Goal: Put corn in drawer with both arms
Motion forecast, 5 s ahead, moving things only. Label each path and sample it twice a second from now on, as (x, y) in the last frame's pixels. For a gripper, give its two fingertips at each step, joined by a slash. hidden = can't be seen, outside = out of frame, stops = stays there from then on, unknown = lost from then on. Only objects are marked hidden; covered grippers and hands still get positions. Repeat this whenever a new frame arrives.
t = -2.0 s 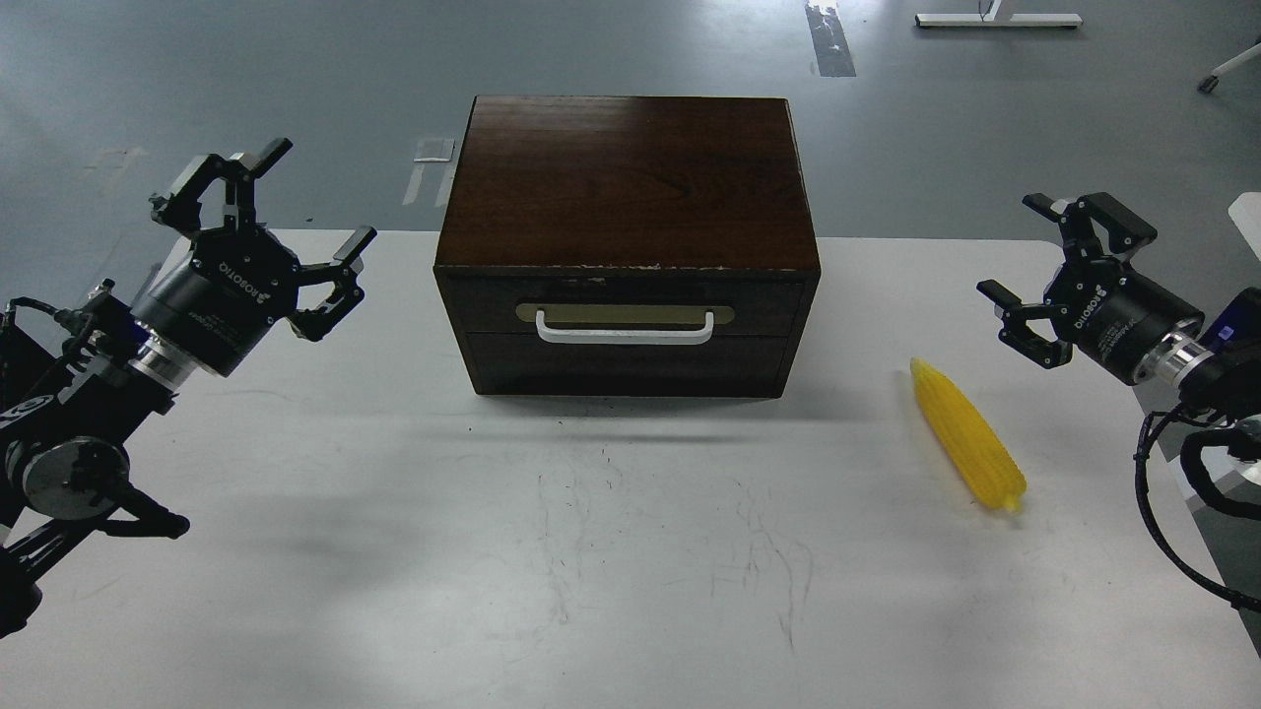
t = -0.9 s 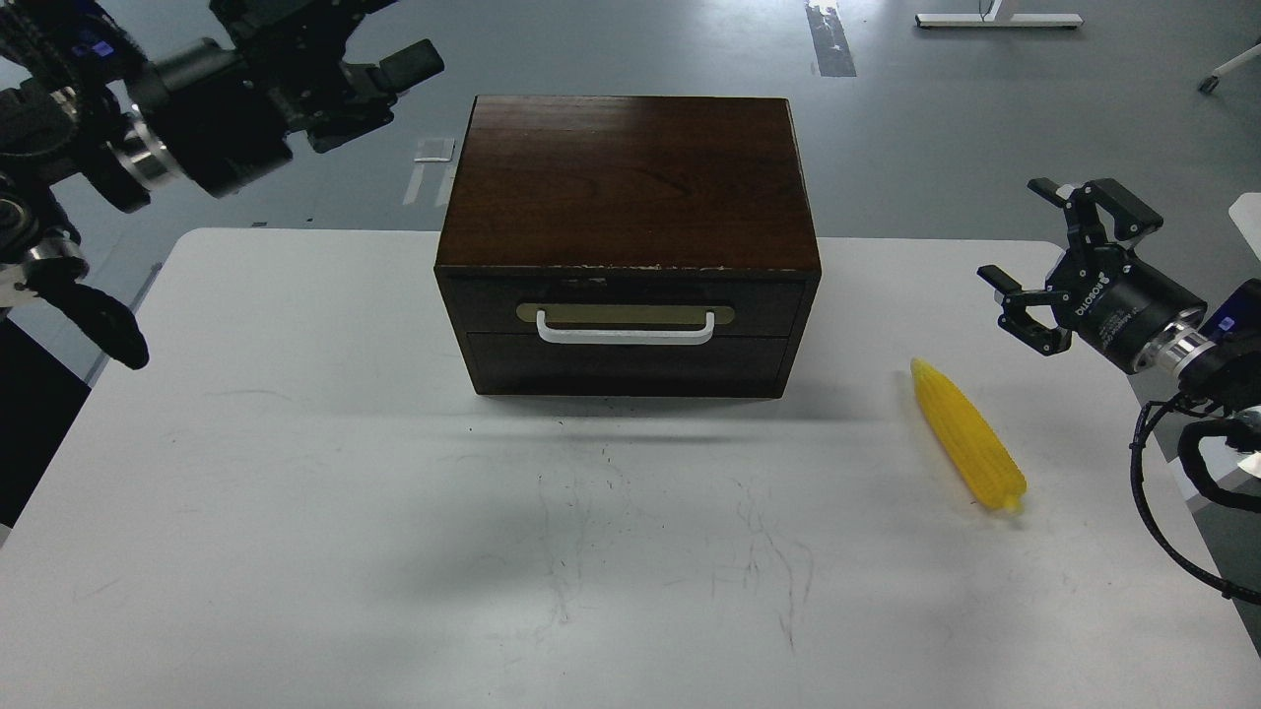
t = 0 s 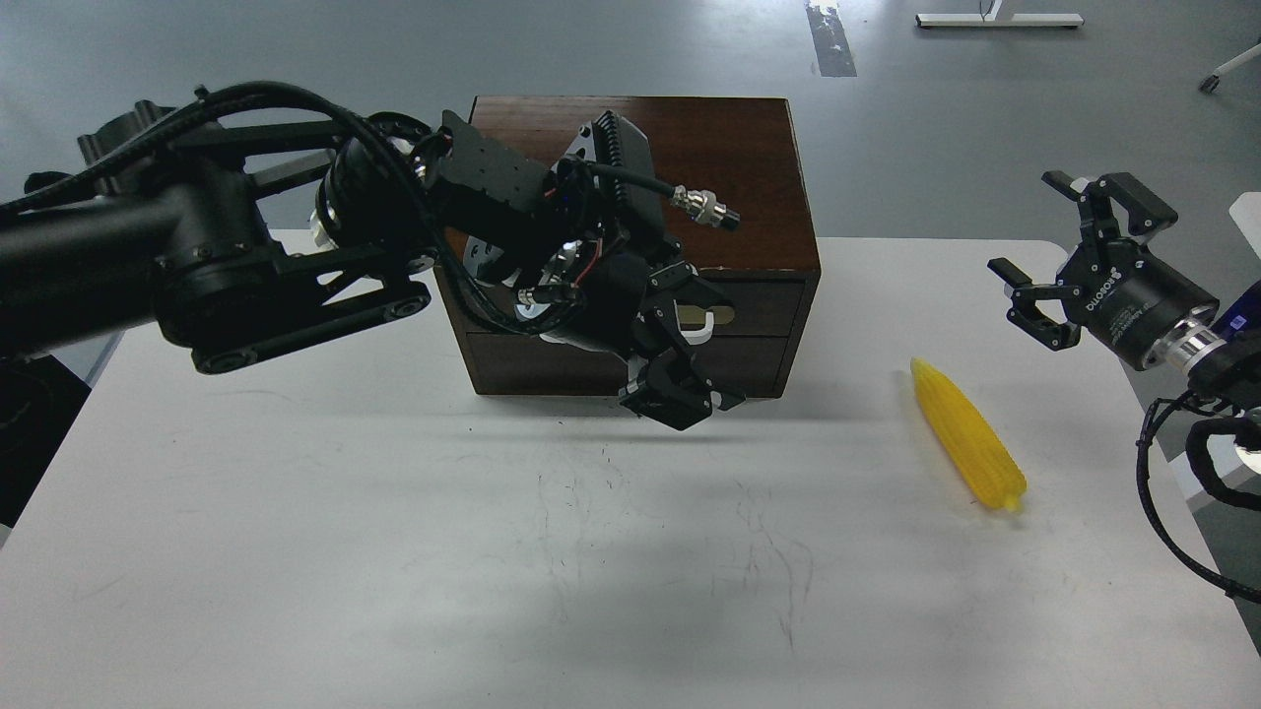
wooden drawer with white handle: (625, 307) (625, 307) (625, 307) (625, 307) (625, 307) (625, 307) (625, 339) (623, 363) stops
robot's left gripper: (742, 383)/(720, 289) (667, 399)/(653, 311) (656, 393)/(640, 308) (648, 397)/(632, 313) (636, 395)/(619, 312) (630, 408)/(615, 325) (661, 477)/(658, 387) (667, 517)/(672, 419) (725, 456)/(715, 353) (521, 39)/(504, 105) (216, 4)/(283, 106)
robot's right gripper: (1059, 161)/(1004, 242) (1064, 163)/(1009, 244) (1064, 165)/(1009, 246) (1066, 168)/(1011, 249) (1066, 172)/(1012, 252) (1068, 173)/(1013, 254) (1067, 179)/(1013, 259) (1068, 182)/(1013, 261) (1069, 180)/(1014, 260) (1073, 186)/(1020, 265) (1055, 208)/(1033, 286)

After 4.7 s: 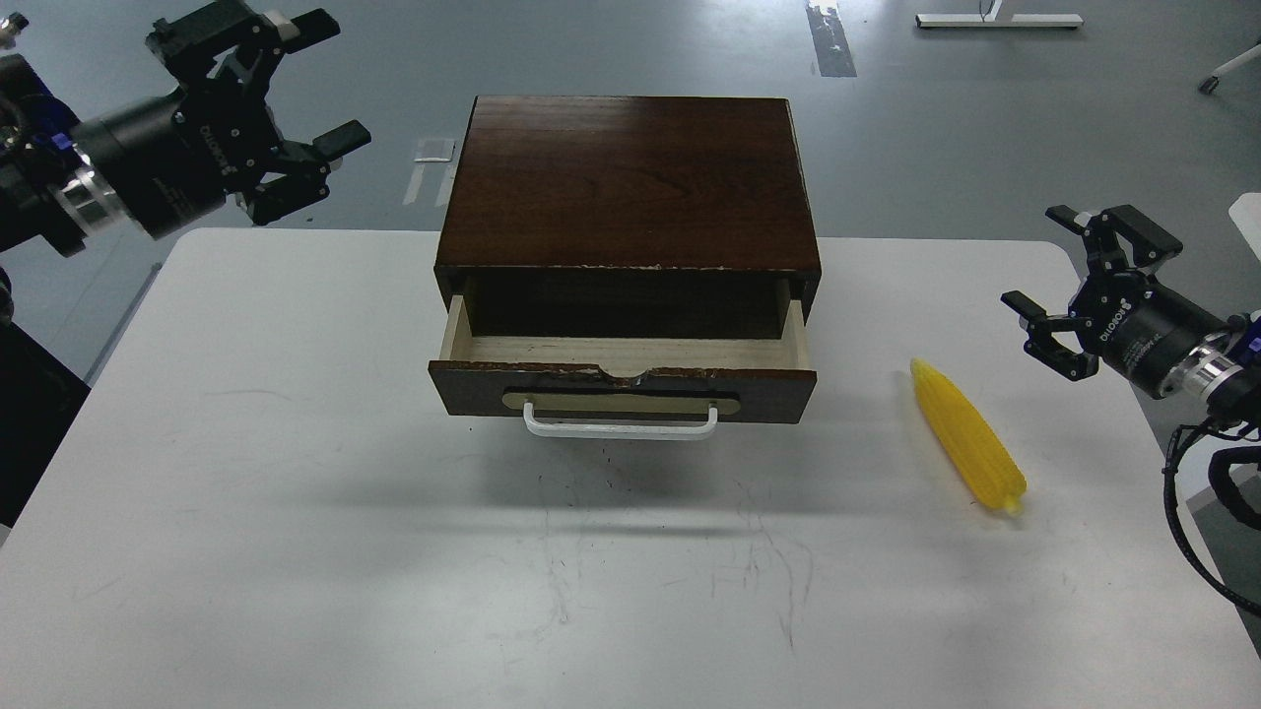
yellow corn cob: (969, 435) (969, 435) (969, 435) (954, 363) (931, 254) (886, 149) (633, 233) (565, 294) (592, 315) (605, 345) (607, 351)
robot's left gripper: outside/(368, 101) (210, 36)/(282, 130) (222, 60)/(296, 149) (213, 54)/(288, 143) (213, 61)/(287, 149) (205, 49)/(282, 139) (184, 42)/(262, 133) (168, 37)/(249, 129) stops
robot's right gripper: (1066, 195)/(1018, 275) (1066, 235)/(1087, 293) (983, 392)/(1043, 391) (948, 418)/(986, 412) (962, 400)/(962, 400) (894, 139)/(895, 139) (581, 215)/(581, 214) (571, 302)/(571, 294) (602, 346)/(604, 270) (597, 320)/(605, 228) (628, 47)/(696, 30)

